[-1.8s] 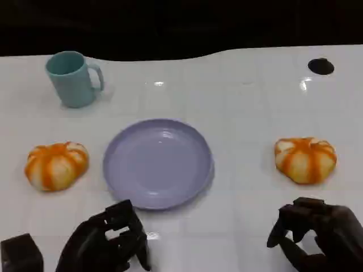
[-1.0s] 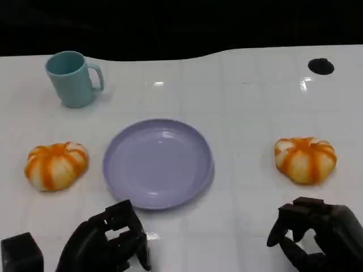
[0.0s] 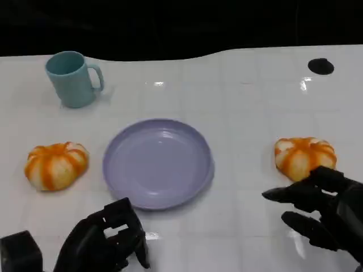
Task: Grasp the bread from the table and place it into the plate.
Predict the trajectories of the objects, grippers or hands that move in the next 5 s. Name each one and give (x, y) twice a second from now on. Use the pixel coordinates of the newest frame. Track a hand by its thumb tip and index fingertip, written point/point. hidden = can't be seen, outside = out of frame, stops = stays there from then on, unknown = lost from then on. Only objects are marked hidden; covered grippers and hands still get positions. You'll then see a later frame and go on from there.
orange striped bread roll: (305, 160) (305, 160) (305, 160) (305, 160) (305, 160) (305, 160) (305, 160) (305, 160) (306, 160) (304, 154) (263, 147)
right robot hand: (283, 216)/(263, 195) (295, 206)/(274, 166) (298, 197)/(275, 148) (299, 190)/(278, 140) (294, 188)/(274, 139) (294, 187)/(274, 139) (297, 188)/(278, 141) (296, 186)/(279, 143) (294, 182)/(280, 152) (288, 180)/(278, 153) (249, 174)/(240, 148)

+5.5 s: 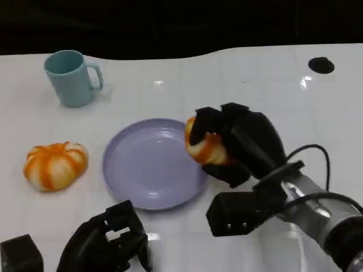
orange striped bread roll: (212, 141) (200, 151) (187, 161) (179, 166) stops
right robot hand: (203, 168)/(192, 143) (194, 175)/(177, 145) (185, 182)/(161, 147) (176, 184)/(150, 141) (185, 185)/(157, 134) (214, 191)/(188, 149) (250, 206)/(233, 192) (270, 228)/(260, 229) (276, 240)/(265, 242) (275, 243)/(265, 244) (273, 243)/(263, 245)

